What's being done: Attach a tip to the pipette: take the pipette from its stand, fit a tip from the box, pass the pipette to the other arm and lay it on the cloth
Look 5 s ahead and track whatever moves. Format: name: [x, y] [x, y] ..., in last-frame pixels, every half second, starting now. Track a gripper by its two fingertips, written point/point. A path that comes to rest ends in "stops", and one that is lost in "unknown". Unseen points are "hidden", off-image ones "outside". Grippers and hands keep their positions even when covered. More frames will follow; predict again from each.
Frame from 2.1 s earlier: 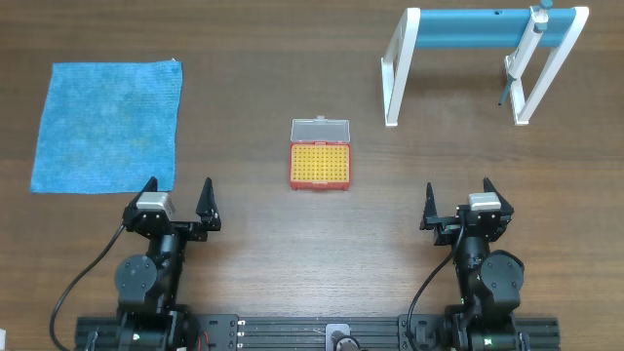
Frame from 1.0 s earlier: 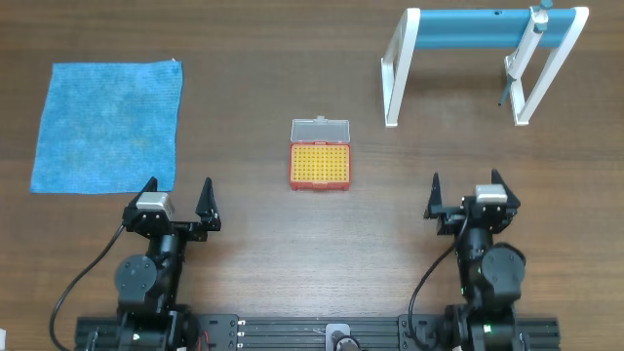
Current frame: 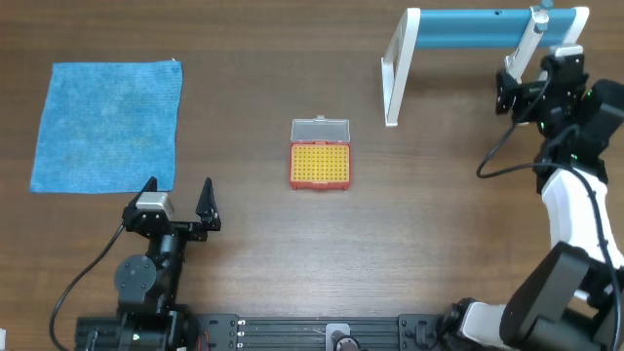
white and blue pipette: [527, 48] [527, 48] [527, 48] [522, 42] [518, 37] [488, 47] [356, 119] [327, 129] [326, 122] stops
robot's right gripper: [502, 67]/[551, 61] [507, 56]/[547, 54] [510, 52]/[535, 51] [519, 51]/[528, 51] [524, 48]/[529, 47] [447, 36]/[451, 33] [324, 143]/[326, 139] [322, 136]/[324, 132] [321, 124]/[323, 121] [318, 129]/[320, 126] [318, 131]/[320, 128]

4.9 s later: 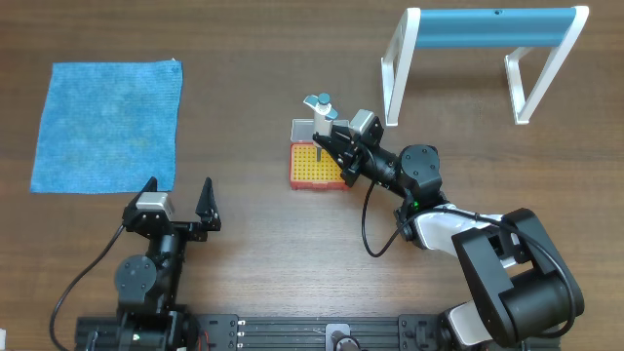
white and blue pipette: [322, 122] [320, 123] [317, 126] [316, 128] [317, 129] [309, 101] [319, 112] [320, 127] [318, 133] [314, 146] [313, 156]
yellow pipette tip: [318, 162] [318, 162] [318, 162] [318, 162] [318, 161] [305, 137] [312, 167] [316, 189] [317, 196] [315, 211] [316, 225]
robot's left gripper: [156, 174]/[206, 175] [156, 174]/[206, 175] [156, 174]/[206, 175] [156, 174]/[206, 175] [156, 174]/[206, 175] [156, 174]/[206, 175] [156, 174]/[206, 175] [194, 177]/[230, 185] [246, 204]/[246, 202] [256, 154]/[263, 175] [331, 139]/[328, 169]
robot's right gripper: [318, 131]/[320, 128] [317, 129]/[319, 126] [314, 133]/[316, 130] [313, 136]/[315, 133] [315, 134]/[317, 130] [306, 109]/[308, 105] [317, 124]/[319, 120] [314, 142]/[316, 138] [314, 143]/[316, 139] [310, 159]/[311, 155] [309, 173]/[309, 169]

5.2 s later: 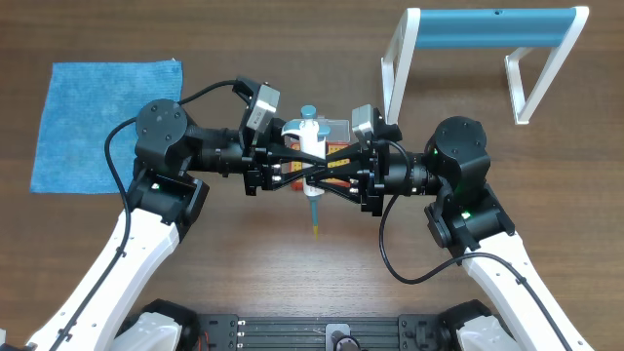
white and blue pipette: [312, 160] [313, 154] [269, 141] [177, 151] [157, 116] [104, 105] [105, 108] [124, 112] [142, 116] stops
yellow pipette tip: [316, 230] [319, 230] [287, 227] [201, 253] [153, 199] [103, 178] [104, 176] [118, 176] [132, 175] stops
robot's left gripper: [330, 147]/[328, 159] [330, 139]/[330, 147] [289, 118]/[293, 119] [176, 124]/[186, 123] [163, 84]/[172, 84] [91, 81]/[100, 80] [111, 84]/[119, 83] [133, 90]/[141, 90] [117, 99]/[159, 96] [67, 28]/[124, 27] [5, 141]/[99, 140]
robot's right gripper: [309, 174]/[309, 170] [307, 191]/[311, 155] [368, 131]/[397, 104] [425, 119]/[472, 104] [480, 185]/[535, 191] [466, 172]/[514, 179] [454, 177]/[501, 182] stops

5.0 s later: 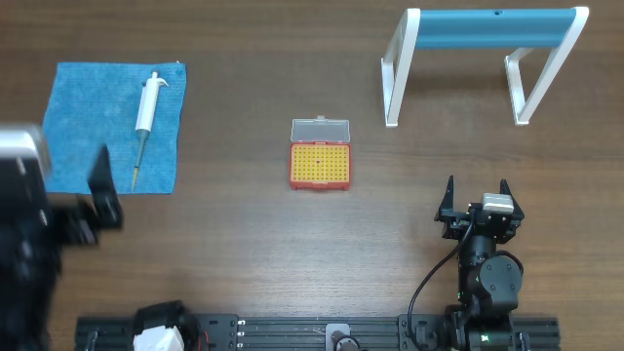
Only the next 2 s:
robot's left gripper: [5, 141]/[99, 140] [50, 226]/[140, 229] [129, 162]/[199, 183] [154, 162]/[209, 173] [157, 174]/[207, 175]

